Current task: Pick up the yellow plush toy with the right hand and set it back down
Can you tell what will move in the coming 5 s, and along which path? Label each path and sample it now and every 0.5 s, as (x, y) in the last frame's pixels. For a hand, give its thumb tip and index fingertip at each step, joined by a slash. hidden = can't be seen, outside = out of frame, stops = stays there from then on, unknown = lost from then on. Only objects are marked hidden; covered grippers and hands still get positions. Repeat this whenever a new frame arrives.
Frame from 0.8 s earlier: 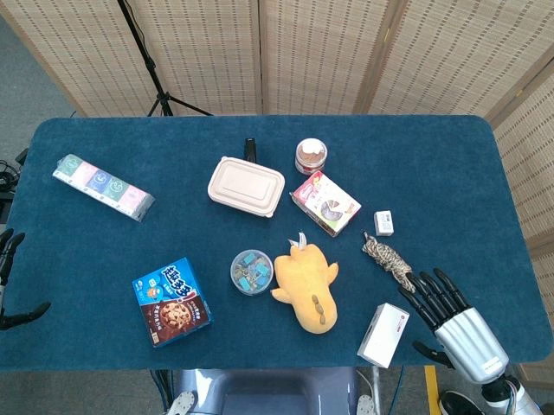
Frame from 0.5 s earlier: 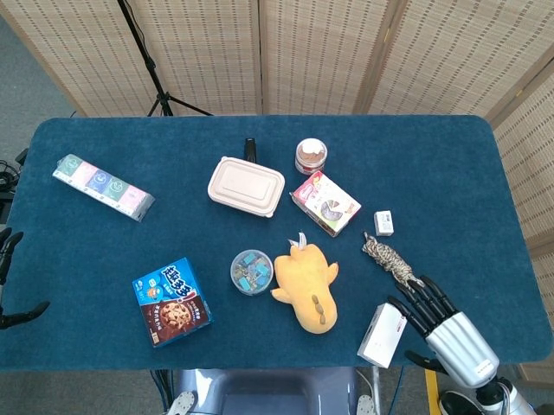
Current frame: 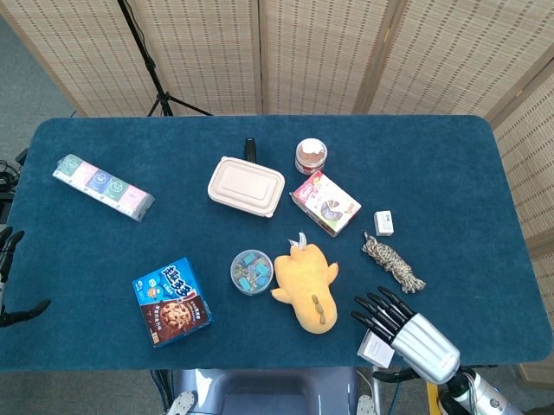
yellow plush toy: (306, 285) (306, 285) (306, 285) (303, 285) (301, 279) (305, 280) (309, 286) (306, 283) (307, 276) (307, 264) (304, 262)
right robot hand: (373, 373)/(351, 313) (334, 374)/(307, 312) (332, 376)/(299, 320) (323, 368)/(287, 319) (314, 347)/(280, 296) (311, 345)/(279, 292) (310, 361)/(275, 308) (311, 367)/(273, 319) (305, 345)/(272, 295) (298, 317)/(275, 263) (293, 306)/(277, 249)

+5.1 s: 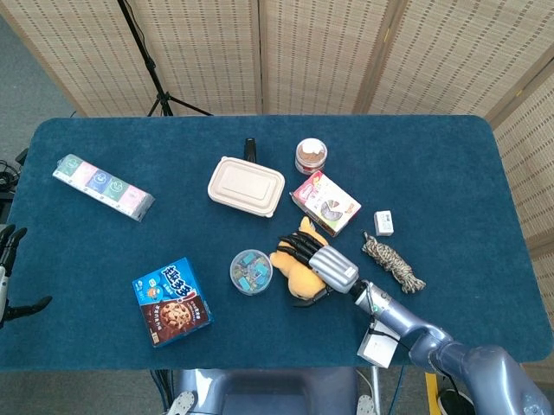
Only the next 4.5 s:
yellow plush toy: (304, 262) (303, 274) (302, 281) (302, 276) (303, 263) (305, 257) (302, 269) (300, 279) stops
left robot hand: (51, 297)/(26, 229) (51, 298)/(26, 229) (52, 298)/(27, 229) (53, 298)/(27, 229) (52, 298)/(26, 229) (51, 297)/(25, 229) (50, 298)/(25, 230) (51, 300)/(26, 232) (55, 306)/(32, 237) (61, 315)/(42, 246)
right robot hand: (293, 304)/(277, 247) (297, 342)/(271, 286) (304, 364)/(270, 311) (307, 351)/(276, 298) (300, 316)/(279, 260) (300, 296)/(287, 238) (298, 311)/(283, 252) (307, 325)/(290, 262) (361, 318)/(358, 250) (419, 322)/(432, 257)

